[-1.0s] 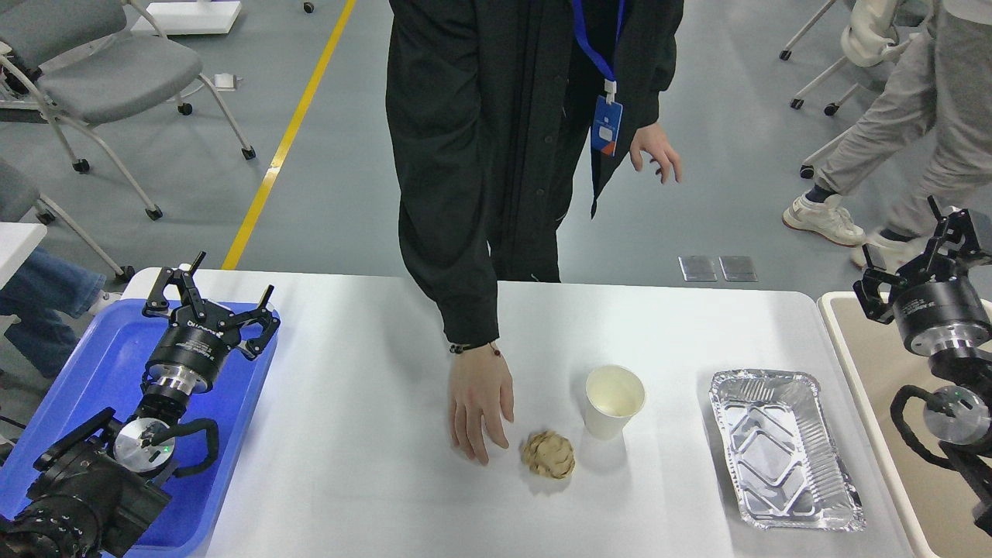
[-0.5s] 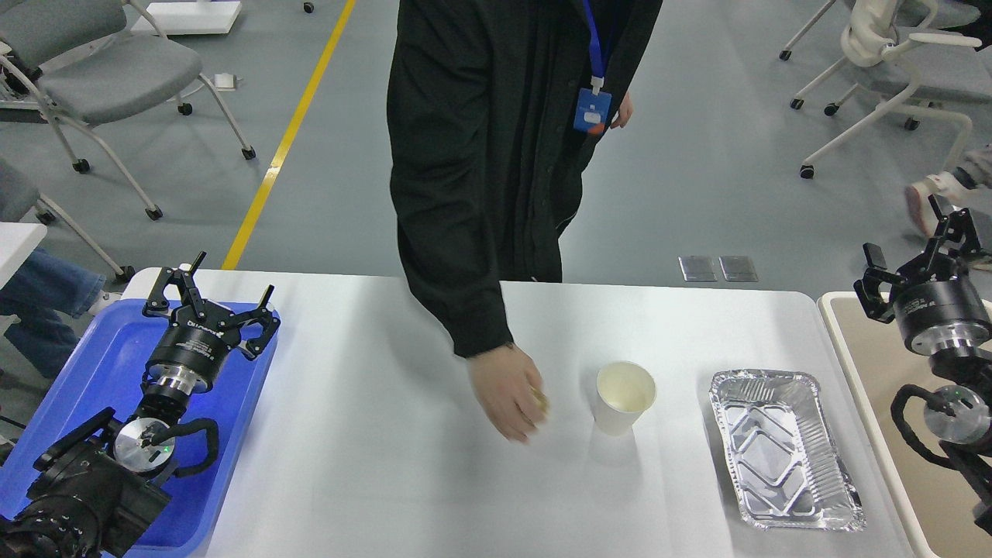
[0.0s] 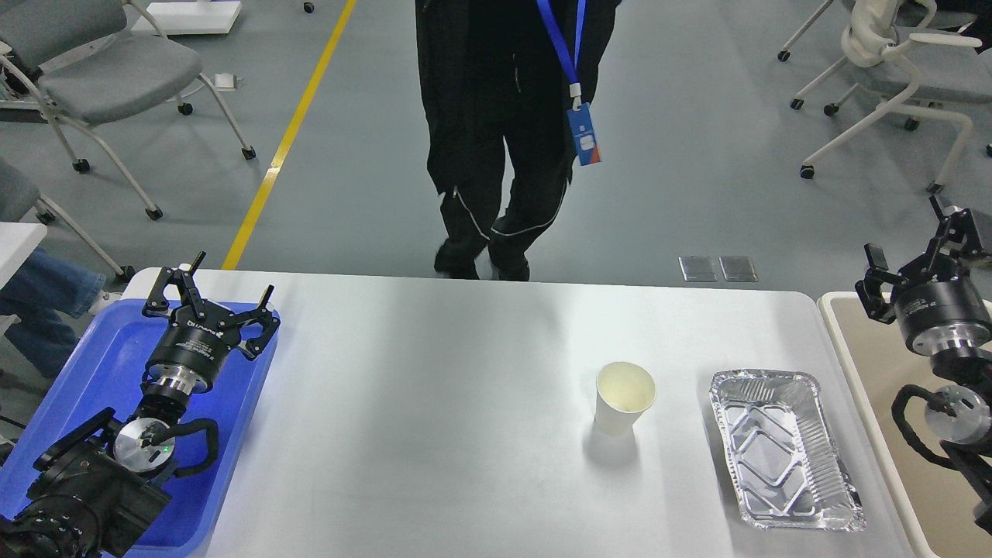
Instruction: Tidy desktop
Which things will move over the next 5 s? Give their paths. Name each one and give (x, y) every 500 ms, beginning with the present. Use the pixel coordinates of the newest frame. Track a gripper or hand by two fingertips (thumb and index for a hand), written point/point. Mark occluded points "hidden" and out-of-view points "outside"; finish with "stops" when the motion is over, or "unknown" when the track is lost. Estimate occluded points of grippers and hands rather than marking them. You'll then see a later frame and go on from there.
white paper cup: (623, 397) (623, 397) (623, 397) (623, 397) (623, 397) (623, 397) (623, 397) (623, 397) (623, 396) (628, 384) (626, 334)
hand on the right: outside outside outside outside outside outside outside outside outside (352, 178)/(360, 184) (375, 169)/(386, 181)
robot's right gripper: (947, 178)/(883, 225) (951, 177)/(887, 224) (941, 180)/(878, 226) (882, 148)/(838, 202) (746, 193)/(761, 237) (657, 289)/(699, 301) (633, 352)/(680, 350) (617, 368)/(663, 363) (613, 369)/(634, 366) (626, 370)/(626, 370) (628, 330)/(628, 330)

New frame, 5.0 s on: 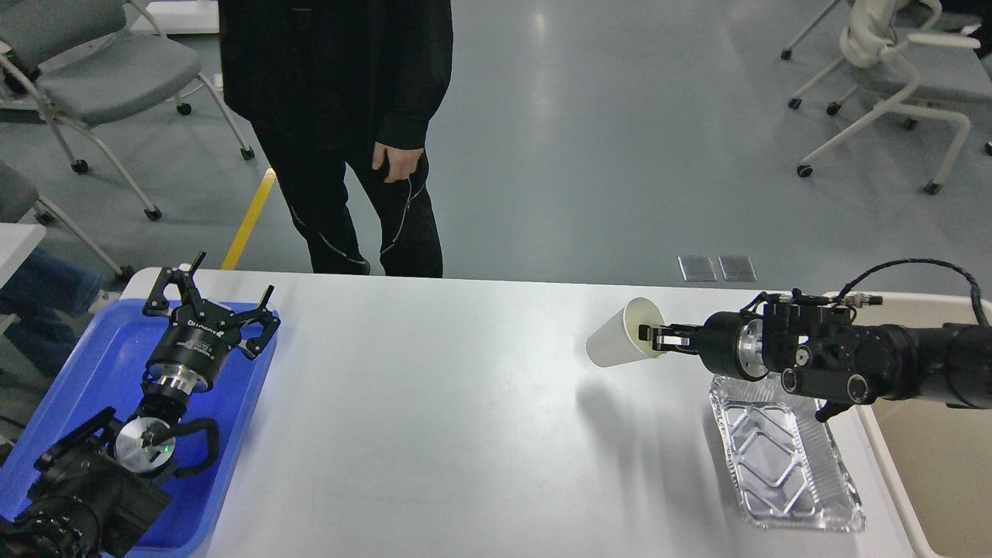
white paper cup: (626, 333) (649, 203) (777, 121) hidden hidden (967, 418) (899, 463) hidden hidden hidden hidden
robot's right gripper: (628, 329)/(628, 329) (642, 210)/(642, 210) (779, 116)/(779, 116) outside outside outside (978, 397)/outside outside outside/(970, 143) outside/(948, 70) (882, 148)/(814, 193)

